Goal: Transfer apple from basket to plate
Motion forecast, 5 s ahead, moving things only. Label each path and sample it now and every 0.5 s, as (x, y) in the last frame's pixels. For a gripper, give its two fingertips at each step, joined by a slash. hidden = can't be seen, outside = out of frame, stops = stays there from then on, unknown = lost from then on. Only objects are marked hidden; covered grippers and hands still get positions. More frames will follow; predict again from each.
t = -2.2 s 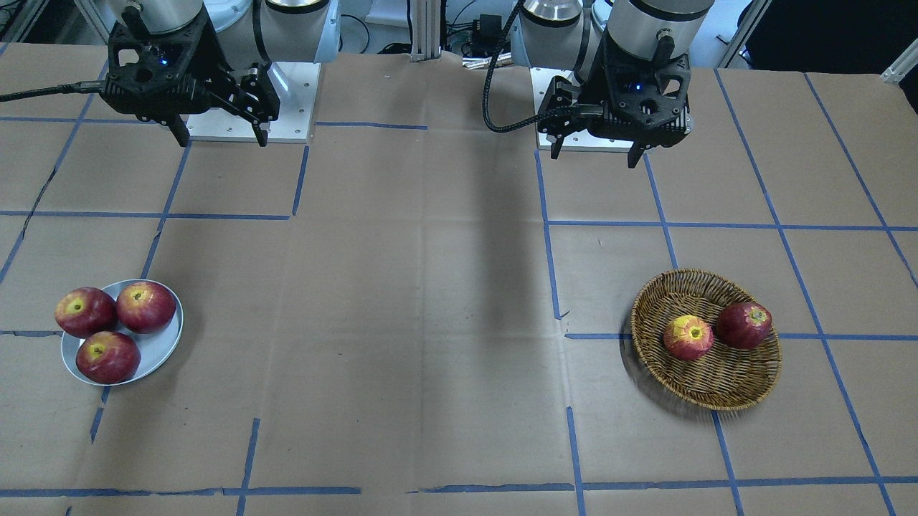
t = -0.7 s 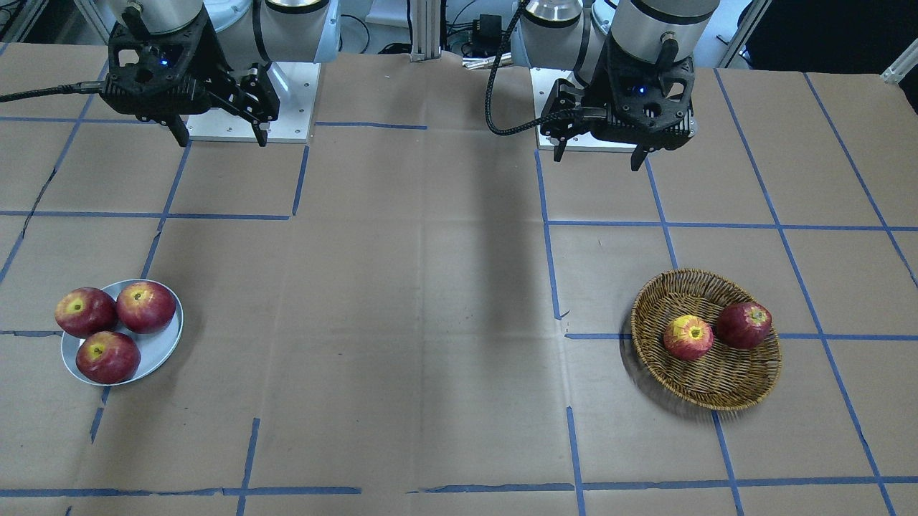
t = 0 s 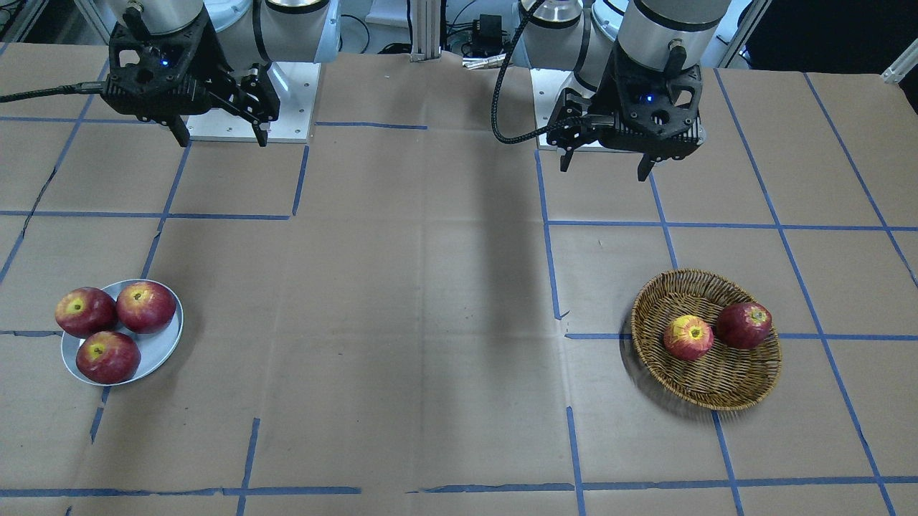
red-yellow apple: (687, 337) (687, 337) (687, 337) (687, 337) (687, 337) (687, 337) (687, 338) (687, 339) (632, 339) (551, 338) (474, 337)
robot's left gripper: (638, 178)/(568, 169) (689, 233)/(626, 221) (717, 289)/(661, 275) (721, 331)/(668, 317) (710, 351)/(659, 334) (713, 353)/(663, 335) (708, 349)/(661, 333) (697, 350)/(665, 339) (643, 332)/(609, 325) (525, 331)/(491, 328) (458, 342)/(425, 340)

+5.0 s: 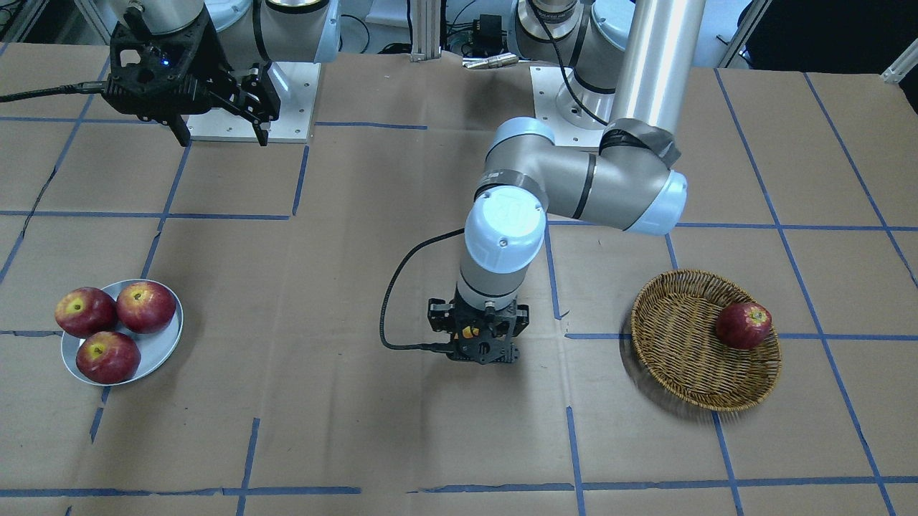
red-yellow apple: (475, 337) (450, 339) (426, 341) (417, 341) (417, 341) (417, 341) (417, 341) (417, 341) (417, 341) (417, 341) hidden
robot's left gripper: (459, 342)/(427, 340) (442, 346)/(411, 344) (440, 345)/(404, 343) (458, 330)/(402, 327) (557, 275)/(493, 270) (613, 179)/(546, 172) (627, 150)/(560, 144) (648, 159)/(582, 153) (652, 156)/(586, 149) (650, 163)/(584, 157) (649, 165)/(583, 159)
robot's right gripper: (262, 140)/(191, 139) (262, 140)/(191, 139) (262, 141)/(191, 140) (262, 141)/(191, 141) (263, 144)/(191, 144) (265, 160)/(193, 159) (335, 200)/(263, 198) (419, 252)/(354, 248) (452, 293)/(393, 291) (440, 332)/(385, 329) (438, 346)/(386, 343)

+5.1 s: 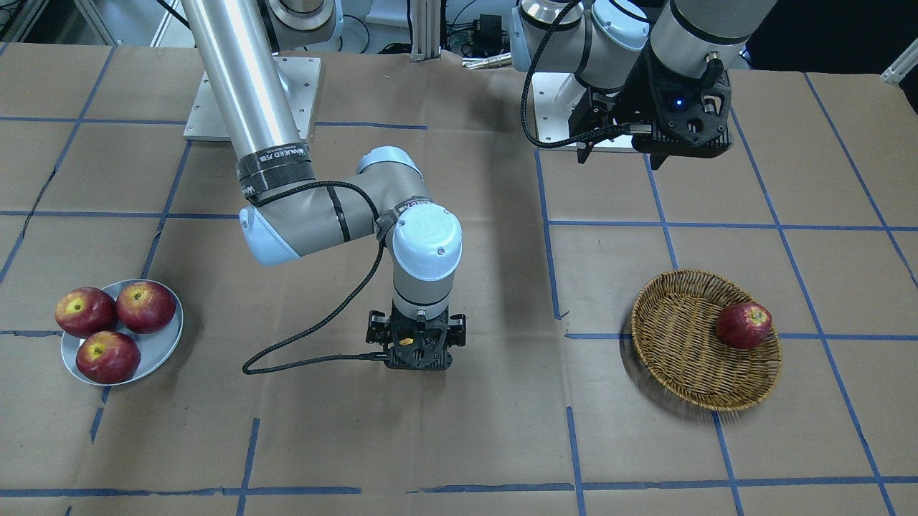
red-yellow apple: hidden hidden hidden hidden (97, 291) (94, 296) (89, 301) (85, 307) stops
robot's right gripper: (438, 347)/(386, 344) (428, 348)/(395, 347) (413, 330)/(379, 329) (314, 307)/(274, 307) (149, 294)/(107, 299) (79, 292)/(38, 298) (108, 293)/(70, 299) (113, 307)/(76, 313) (118, 313)/(81, 319) (124, 313)/(59, 324) (93, 308)/(19, 319)

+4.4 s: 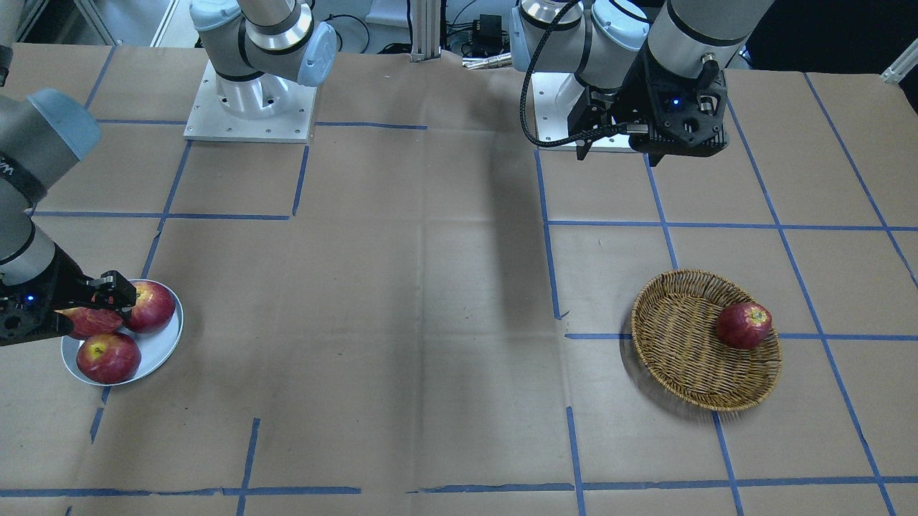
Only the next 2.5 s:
robot's right gripper: (125, 313)/(62, 324) (103, 313)/(32, 324) (91, 265)/(8, 277) (191, 189)/(110, 192) (259, 161)/(184, 164) (261, 158)/(187, 160)

